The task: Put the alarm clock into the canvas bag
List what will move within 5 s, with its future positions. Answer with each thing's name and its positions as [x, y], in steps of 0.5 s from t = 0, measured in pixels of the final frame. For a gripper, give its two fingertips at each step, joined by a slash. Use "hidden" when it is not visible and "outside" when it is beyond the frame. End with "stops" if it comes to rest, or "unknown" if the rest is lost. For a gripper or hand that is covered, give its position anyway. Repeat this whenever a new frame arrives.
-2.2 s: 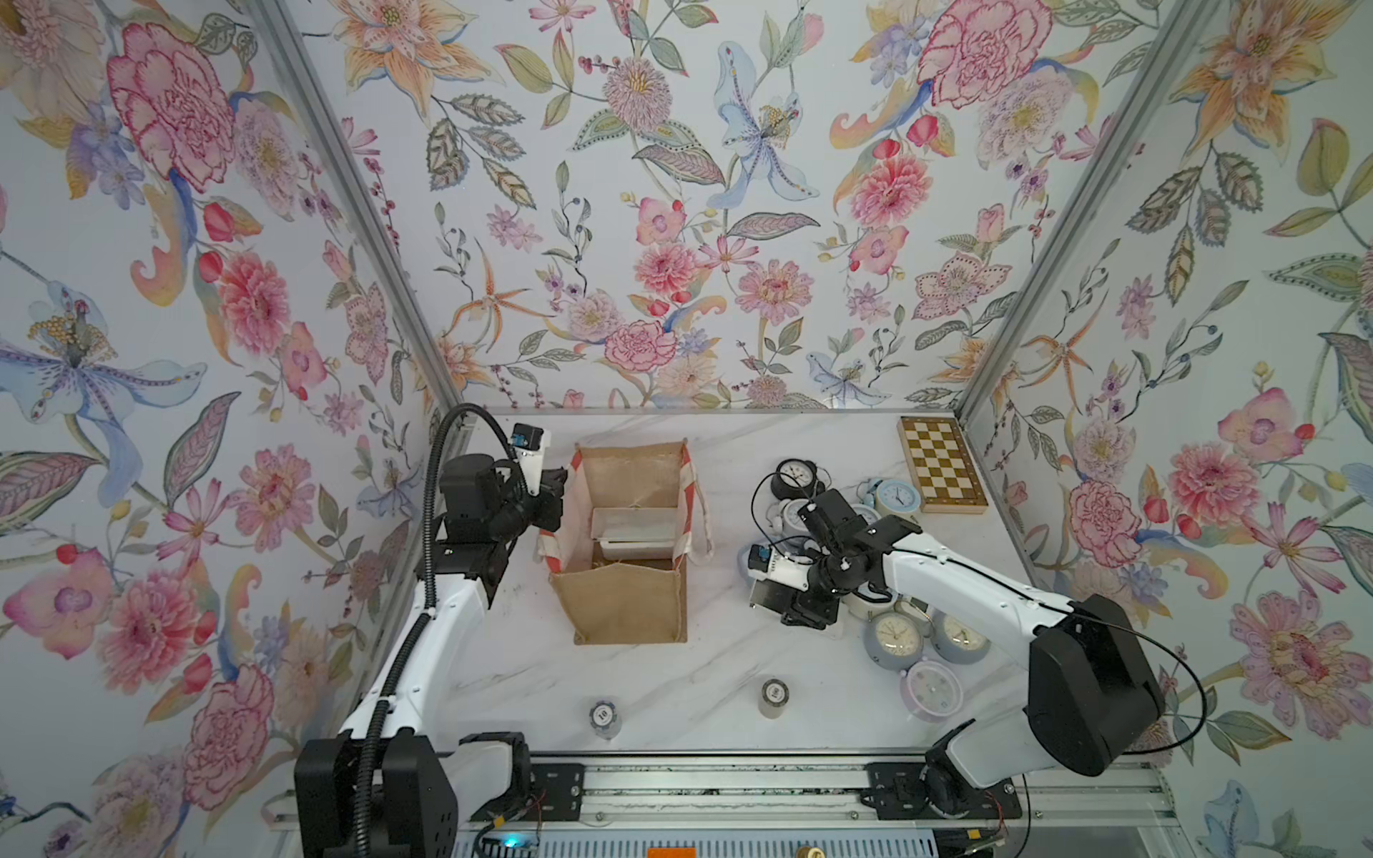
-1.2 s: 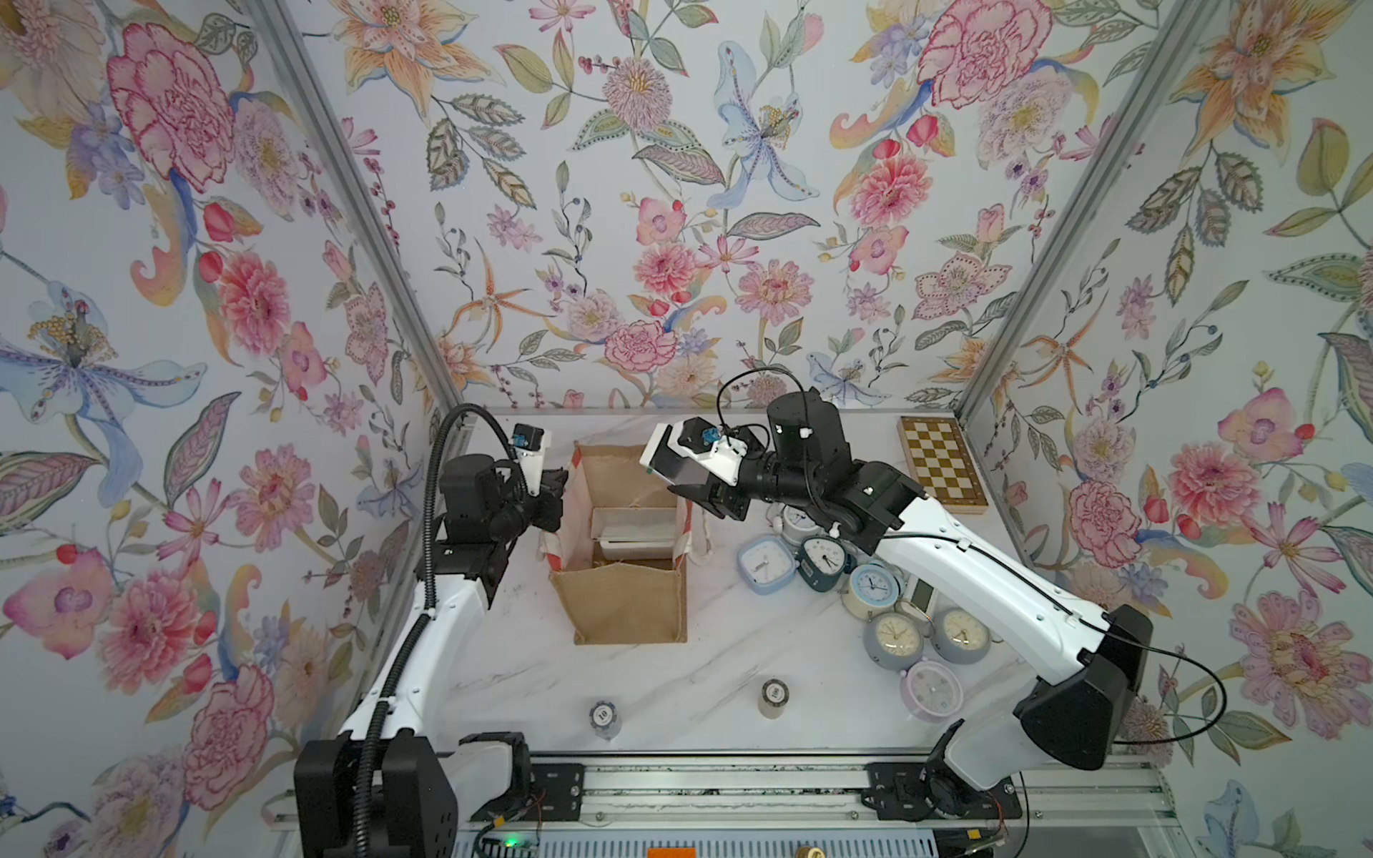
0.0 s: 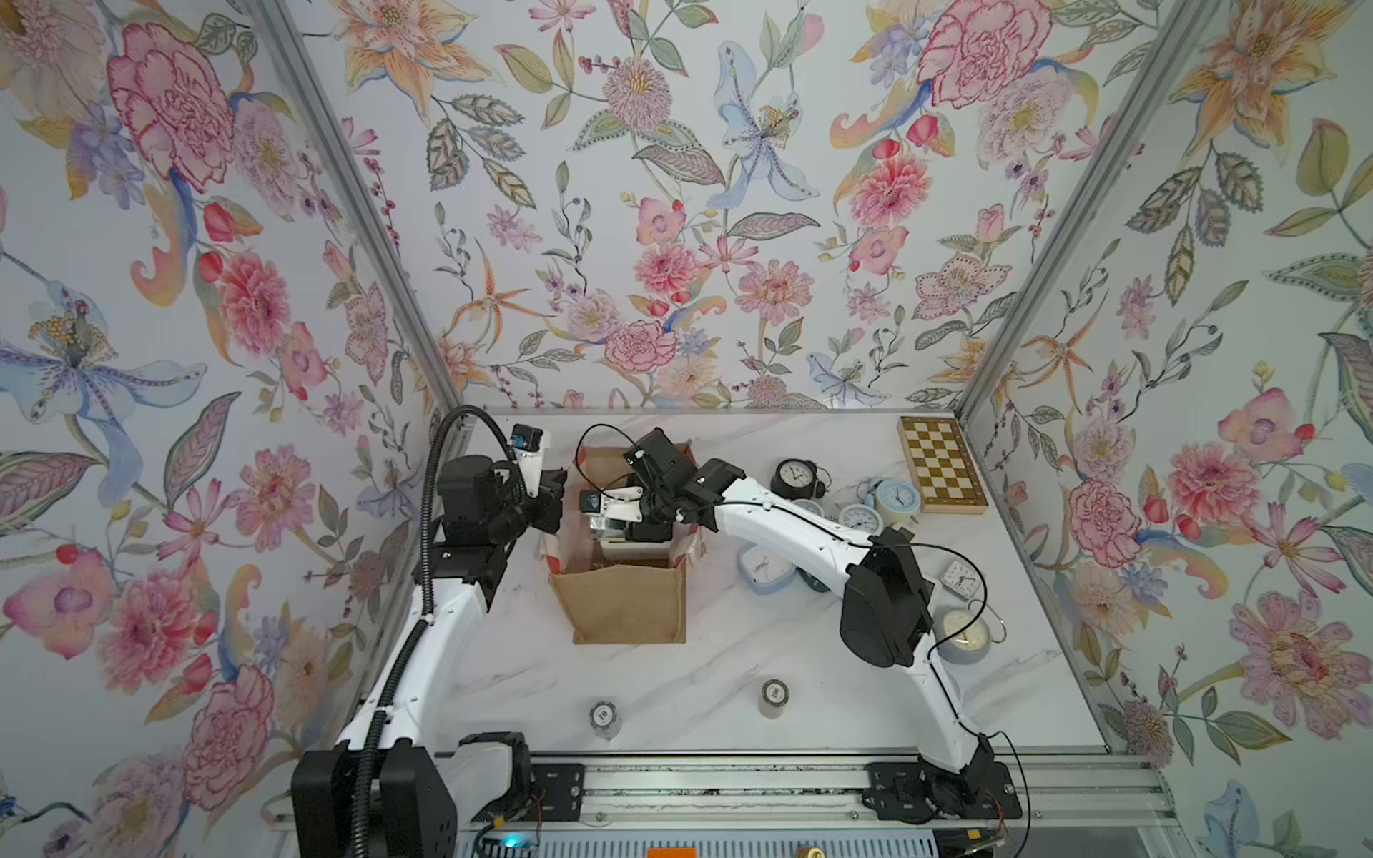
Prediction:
robot's right gripper: [626, 530]/[627, 497] [629, 536]/[630, 504] [629, 540]/[631, 501] [624, 538]/[628, 498] [634, 530]/[641, 486] [709, 521]/[728, 482] [751, 550]/[780, 525] [803, 534]/[836, 532] [813, 540]/[852, 554] [806, 538]/[853, 565] [803, 540]/[849, 566]

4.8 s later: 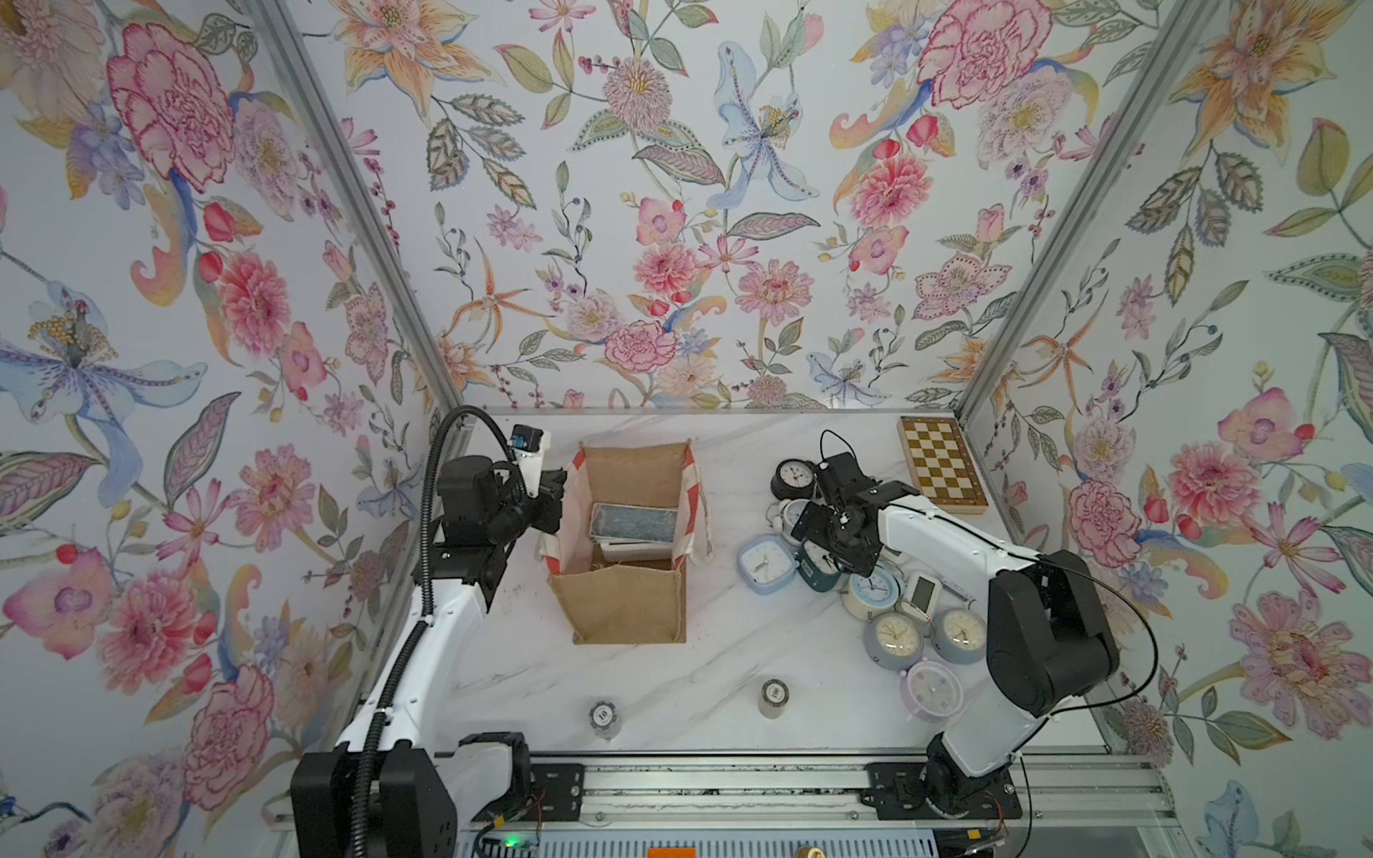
dark teal twin-bell alarm clock: [822, 562] [822, 562] [822, 562] [820, 558] [818, 549] [794, 513] [733, 482] [676, 465] [634, 508] [600, 544] [597, 551]
robot's right gripper: [803, 535]/[850, 561] [801, 544]/[847, 569] [804, 547]/[846, 568] [805, 542]/[846, 563] [802, 537]/[847, 551] [781, 508]/[829, 503] [735, 476]/[783, 462] [655, 469]/[698, 448] [599, 509]/[638, 485] [587, 550]/[623, 529] [587, 563]/[623, 543]

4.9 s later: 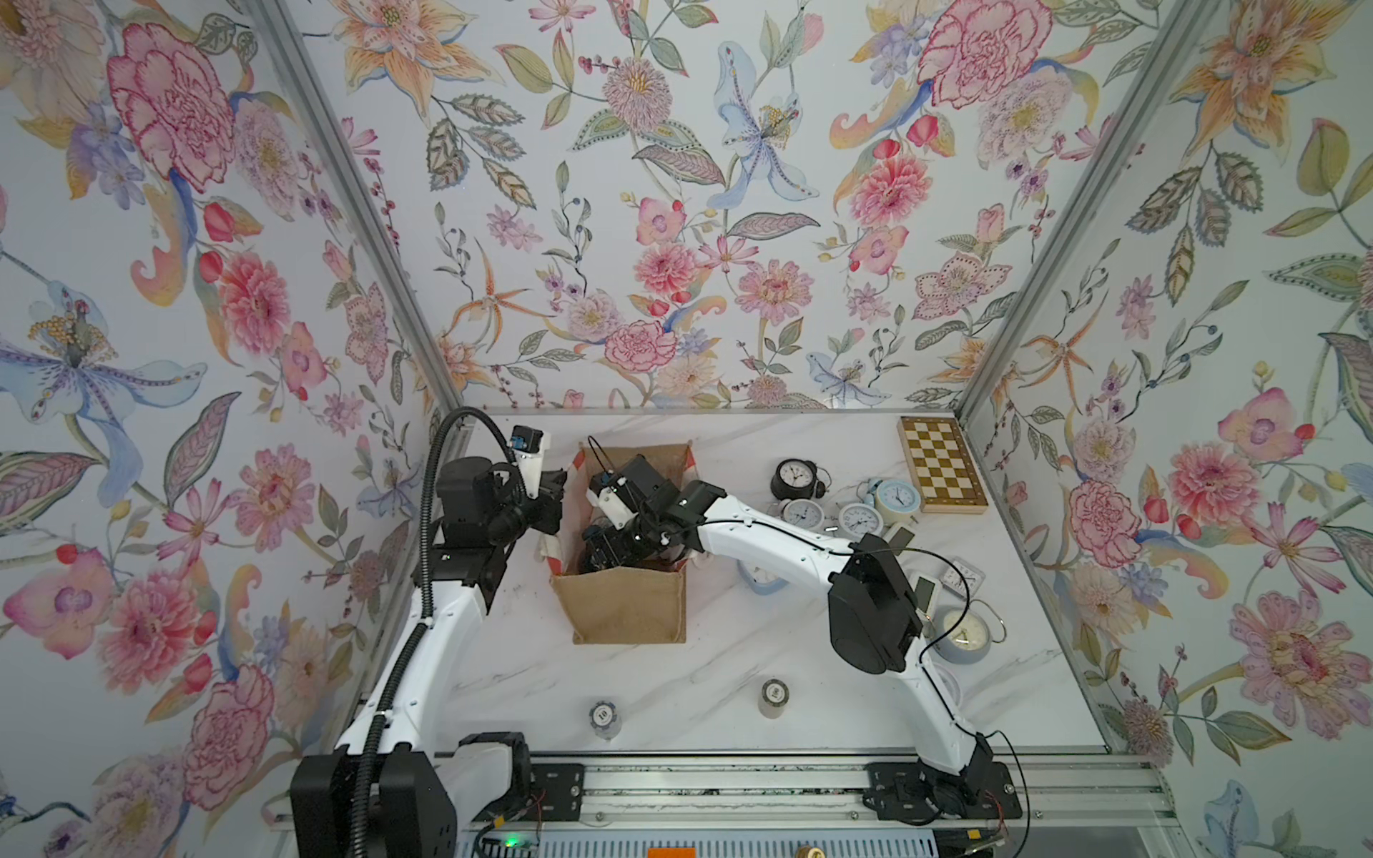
dark teal twin-bell alarm clock: [598, 551] [592, 551] [594, 550] [599, 536] [637, 513] [694, 495] [714, 493] [633, 482] [602, 547] [609, 556] [618, 564]
robot's right gripper: [588, 564]/[624, 543] [581, 560]/[618, 540] [582, 560]/[619, 539] [586, 546]/[624, 525] [611, 514]/[652, 495] [686, 498]/[729, 484] [708, 502]/[749, 491] [615, 481]/[655, 463] [588, 566]/[624, 547] [597, 585]/[632, 567] [593, 572]/[636, 548]

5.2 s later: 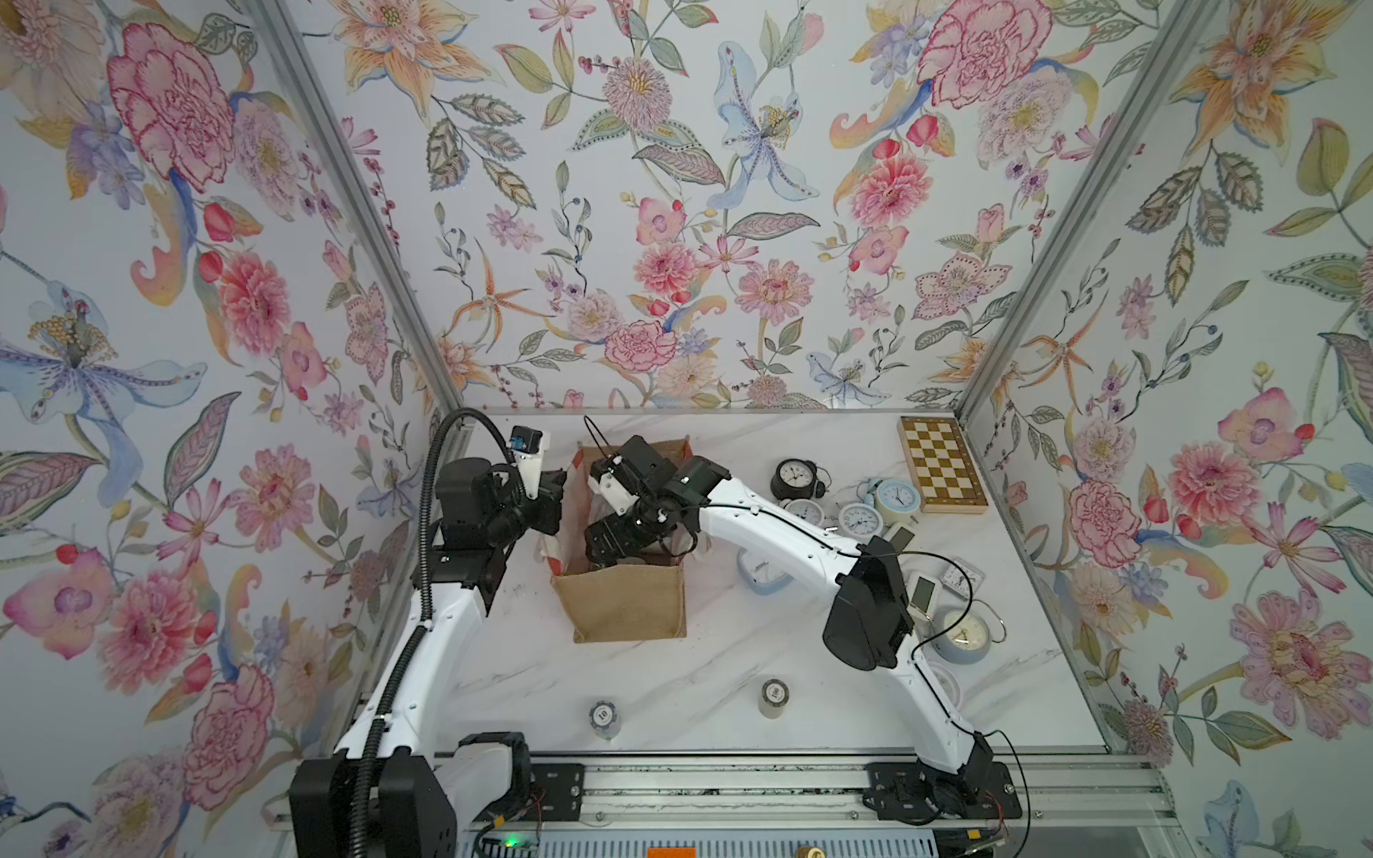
white twin-bell alarm clock: [800, 519] [800, 519] [800, 519] [800, 519] [800, 519] [800, 519] [802, 519] [801, 504] [757, 481] [688, 468] [601, 500]
robot's right gripper: [589, 557]/[633, 533] [611, 510]/[658, 487] [696, 489]/[745, 474] [765, 491]/[817, 487] [783, 497]/[834, 504] [783, 513]/[828, 521] [787, 515]/[824, 522] [791, 504]/[829, 511] [757, 474]/[798, 474] [679, 466]/[719, 453] [593, 501]/[628, 478]

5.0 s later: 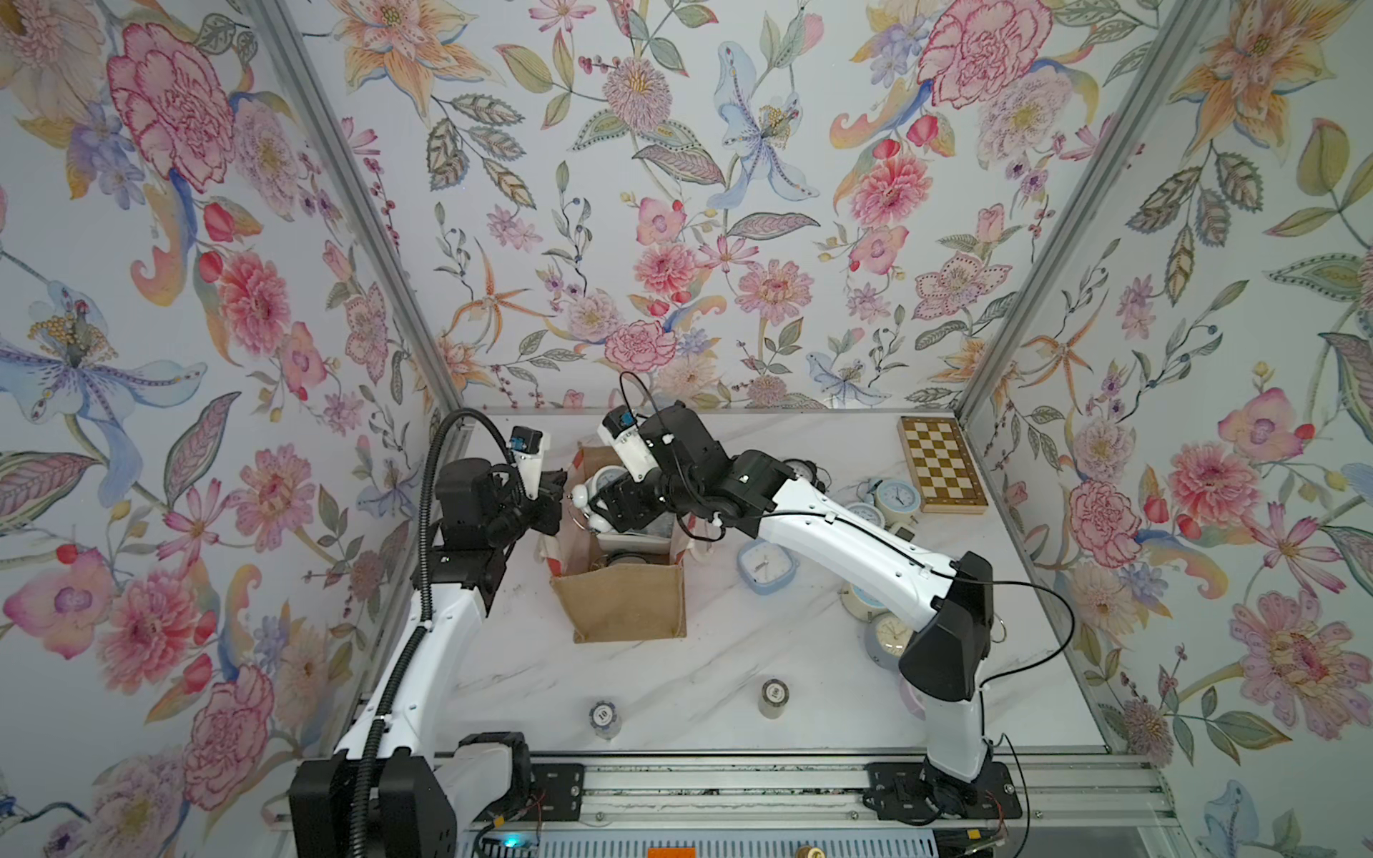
white twin-bell alarm clock: [601, 500] [634, 533] hidden hidden hidden hidden hidden [659, 558] stops
robot's left gripper: [562, 474]/[564, 475] [562, 474]/[564, 475] [564, 475]/[566, 476] [564, 476]/[566, 477] [564, 476]/[566, 476] [564, 476]/[566, 477] [563, 475]/[567, 476] [564, 473]/[565, 473] [562, 457]/[567, 458] [544, 481]/[563, 486] [557, 520]/[561, 520]
robot's right gripper: [593, 501]/[628, 478] [618, 563]/[650, 537] [652, 564]/[682, 537] [635, 565]/[665, 538] [645, 566]/[675, 539] [657, 570]/[686, 542] [637, 580]/[674, 547] [631, 551]/[675, 514] [632, 528]/[679, 491] [663, 493]/[717, 459] [718, 477]/[775, 456]

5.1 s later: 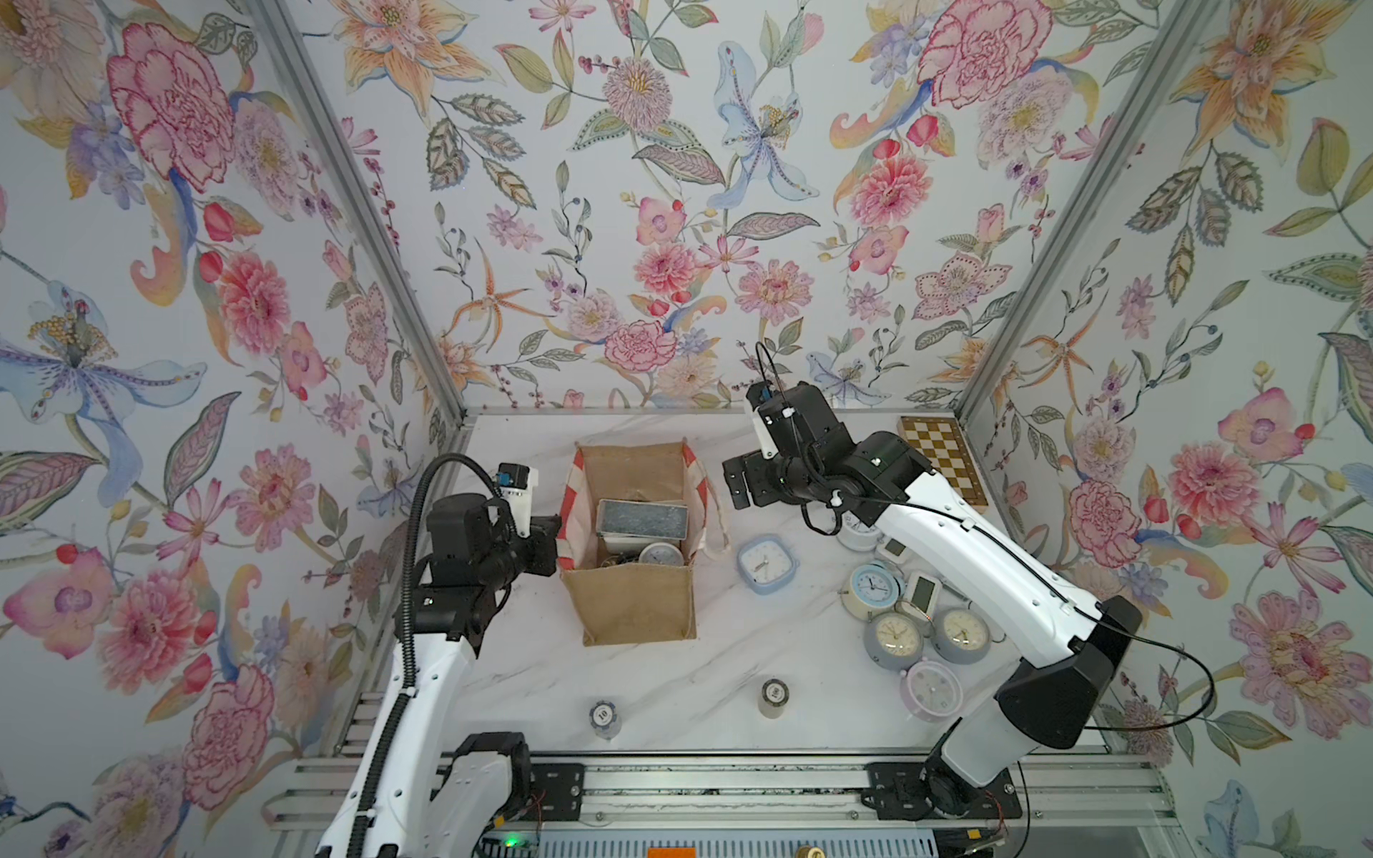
light blue square alarm clock: [766, 564] [766, 564] [766, 564] [766, 564] [761, 565] [750, 568] [750, 556] [754, 526] [728, 473] [668, 472] [616, 536]
robot's right gripper: [726, 476]/[783, 456] [760, 485]/[818, 472] [759, 527]/[806, 521] [765, 542]/[798, 545] [758, 554]/[781, 561] [756, 562]/[768, 569] [757, 561]/[764, 566] [773, 523]/[781, 526] [744, 469]/[756, 466] [677, 465]/[690, 454] [627, 535]/[635, 521]

